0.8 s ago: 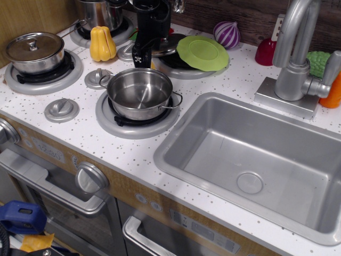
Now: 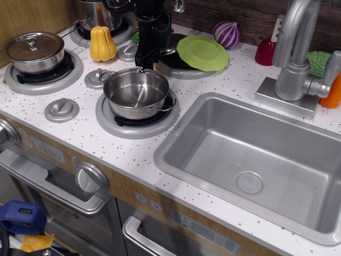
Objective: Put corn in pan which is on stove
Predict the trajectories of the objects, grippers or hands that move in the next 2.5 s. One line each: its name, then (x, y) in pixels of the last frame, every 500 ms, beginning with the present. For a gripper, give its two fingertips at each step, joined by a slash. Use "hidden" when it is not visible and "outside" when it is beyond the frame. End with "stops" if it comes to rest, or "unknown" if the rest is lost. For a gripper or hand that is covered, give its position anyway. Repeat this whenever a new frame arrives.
yellow toy corn: (148, 68) (144, 62) (139, 52) (131, 47) (133, 65) (132, 89)
black robot gripper: (143, 74)/(150, 63) (145, 66)/(150, 57) (143, 55)/(147, 47) (138, 51)/(143, 42) (139, 66)/(144, 57) (140, 79)/(147, 64)

